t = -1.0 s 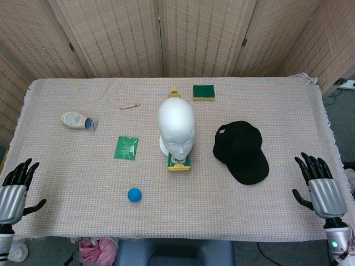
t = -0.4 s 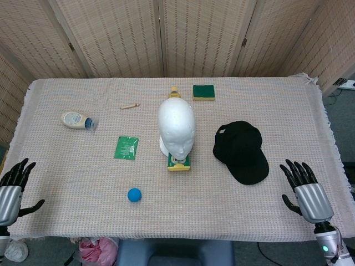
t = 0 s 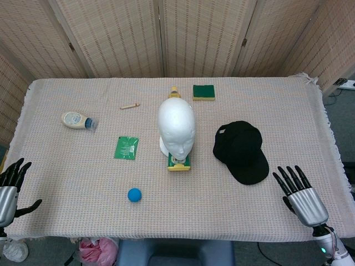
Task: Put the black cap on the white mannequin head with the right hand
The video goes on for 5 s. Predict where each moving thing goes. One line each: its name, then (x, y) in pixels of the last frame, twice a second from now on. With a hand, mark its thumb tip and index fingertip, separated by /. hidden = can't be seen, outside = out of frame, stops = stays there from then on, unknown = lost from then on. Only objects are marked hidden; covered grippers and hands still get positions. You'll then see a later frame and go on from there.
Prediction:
black baseball cap: (241, 151) (241, 151) (241, 151) (241, 151) (240, 150) (238, 147) (245, 132) (249, 109) (225, 96) (192, 95) (177, 108)
left robot hand: (41, 201)/(30, 163) (39, 201)/(28, 163) (38, 201)/(27, 163) (35, 202)/(24, 165) (30, 203)/(18, 165) (23, 203)/(10, 166) (22, 205)/(7, 167) (23, 205)/(9, 167) (23, 205)/(10, 167) (22, 206)/(8, 167) (21, 207)/(6, 168)
right robot hand: (284, 197)/(273, 173) (270, 199)/(258, 181) (262, 187)/(253, 171) (257, 179)/(251, 169) (255, 175)/(249, 167) (252, 167)/(248, 163) (259, 153)/(255, 146) (262, 137)/(258, 128) (241, 127)/(236, 117) (208, 128)/(203, 118) (190, 140)/(185, 130)

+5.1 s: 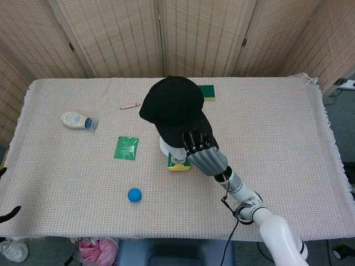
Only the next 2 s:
black baseball cap: (176, 111) (179, 126) (181, 130) stops
left robot hand: (21, 207)/(6, 168) (20, 207)/(6, 168) (20, 207)/(5, 168) (20, 206)/(7, 167) (26, 205)/(14, 166)
right robot hand: (189, 142)/(184, 133) (190, 157)/(185, 148) (194, 160)/(188, 152) (208, 165)/(200, 148) (261, 168)/(257, 139)

